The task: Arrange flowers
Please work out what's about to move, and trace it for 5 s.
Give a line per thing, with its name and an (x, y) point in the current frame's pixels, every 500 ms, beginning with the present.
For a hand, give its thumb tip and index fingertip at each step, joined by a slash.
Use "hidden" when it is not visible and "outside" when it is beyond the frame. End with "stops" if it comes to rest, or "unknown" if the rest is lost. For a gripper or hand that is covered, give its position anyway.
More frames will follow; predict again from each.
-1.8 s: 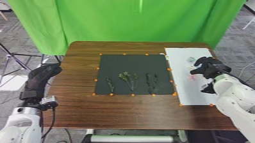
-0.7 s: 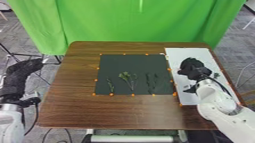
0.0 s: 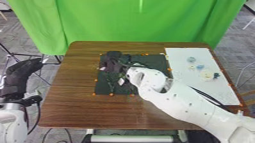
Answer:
pink flower: (103, 69) (98, 78) (99, 81) (103, 82) (105, 82) stops
large white flower: (206, 75) (206, 75) (206, 75) (206, 75) (206, 75) hidden (206, 75) (206, 75) hidden hidden (139, 60)
left black-gloved robot hand: (43, 64)/(41, 58) (46, 63)/(46, 57) (48, 63)/(48, 57) (50, 63)/(49, 57) (50, 63)/(50, 57) (51, 65)/(50, 59) (54, 67)/(53, 61) (57, 69)/(56, 63) stops
right black-gloved robot hand: (101, 68)/(101, 64) (96, 77)/(94, 73) (98, 81)/(95, 75) (103, 83)/(99, 76) (108, 85)/(101, 77) (113, 71)/(107, 61) (164, 52)/(167, 40) (196, 65)/(204, 54) (198, 79)/(202, 71) (193, 72)/(197, 66) (151, 62)/(152, 57)

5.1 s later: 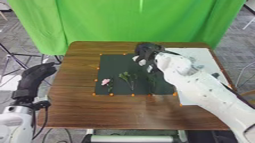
large white flower: (139, 60) (108, 54) (111, 67) (111, 69) (111, 71) (112, 72) stops
left black-gloved robot hand: (56, 69)/(55, 63) (61, 68)/(61, 62) (64, 67)/(63, 61) (65, 67)/(65, 61) (66, 67)/(65, 61) (66, 67)/(65, 61) (65, 68)/(65, 62) (64, 69)/(63, 63) (63, 70)/(62, 64) (64, 71)/(63, 64) (65, 71)/(64, 65)
right black-gloved robot hand: (136, 60)/(136, 55) (106, 55)/(104, 49) (108, 68)/(106, 61) (108, 71)/(106, 64) (109, 73)/(107, 65) (110, 75)/(108, 66) (109, 74)/(108, 66) (122, 31)/(122, 16) (195, 39)/(203, 26) (200, 60)/(209, 52) (205, 75)/(213, 69)

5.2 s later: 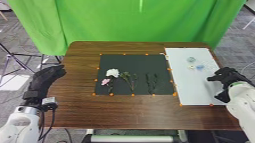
dark blue-grey flower: hidden hidden hidden (136, 58) (133, 62) (129, 66) (125, 70) (124, 72) stops
right black-gloved robot hand: (207, 79)/(215, 73) (204, 74)/(209, 69) (179, 67)/(183, 63) (141, 60)/(143, 55) (130, 62)/(131, 57) (125, 66)/(127, 61) (121, 70)/(122, 66) (120, 71)/(122, 67) (122, 66)/(123, 60) (159, 49)/(160, 43) (184, 47)/(188, 41)

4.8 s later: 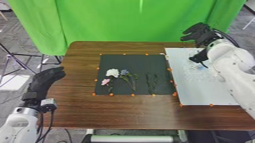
small white flower: (192, 68) (192, 68) (192, 68) (189, 67) (177, 62) (164, 58) (147, 60) (135, 68) (129, 70) (129, 69) (131, 69)
right black-gloved robot hand: (180, 39)/(183, 33) (189, 57)/(193, 52) (191, 67)/(194, 63) (188, 69)/(191, 66) (177, 65)/(179, 61) (166, 61)/(167, 56) (150, 63)/(151, 58) (138, 70)/(139, 65) (132, 72)/(133, 67) (134, 71)/(134, 65) (141, 68)/(141, 62)

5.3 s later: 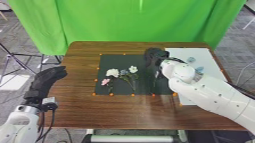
light blue flower: (200, 69) hidden (200, 69) (200, 69) (199, 70) (191, 69) (172, 65) (159, 64) (155, 69) (152, 74) (152, 75)
right black-gloved robot hand: (146, 67)/(145, 60) (163, 62)/(166, 55) (186, 58)/(195, 51) (194, 69)/(202, 62) (195, 71)/(201, 65) (187, 69)/(192, 64) (168, 64)/(172, 60) (155, 62)/(158, 59) (151, 66)/(155, 63) (149, 66)/(153, 62) (165, 56)/(171, 50)

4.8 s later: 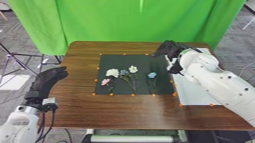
round pale teal flower: hidden (191, 60) (191, 60) (186, 63) (182, 66) (176, 69) (167, 77) (160, 83) (160, 83) (160, 87) (160, 88)
left black-gloved robot hand: (67, 73)/(66, 67) (67, 74)/(66, 68) (67, 74)/(66, 68) (67, 75)/(66, 68) (66, 75)/(65, 69) (66, 75)/(65, 69) (66, 75)/(65, 69) (66, 75)/(66, 69) (67, 75)/(67, 69) (69, 73)/(68, 67) (73, 68)/(71, 61)
right black-gloved robot hand: (152, 55)/(158, 51) (184, 56)/(190, 48) (189, 60)/(195, 55) (184, 63)/(188, 58) (178, 65)/(182, 61) (172, 68)/(175, 65) (165, 76)/(167, 71) (158, 80)/(160, 75) (160, 68)/(163, 63) (177, 40)/(182, 35) (187, 47)/(193, 39)

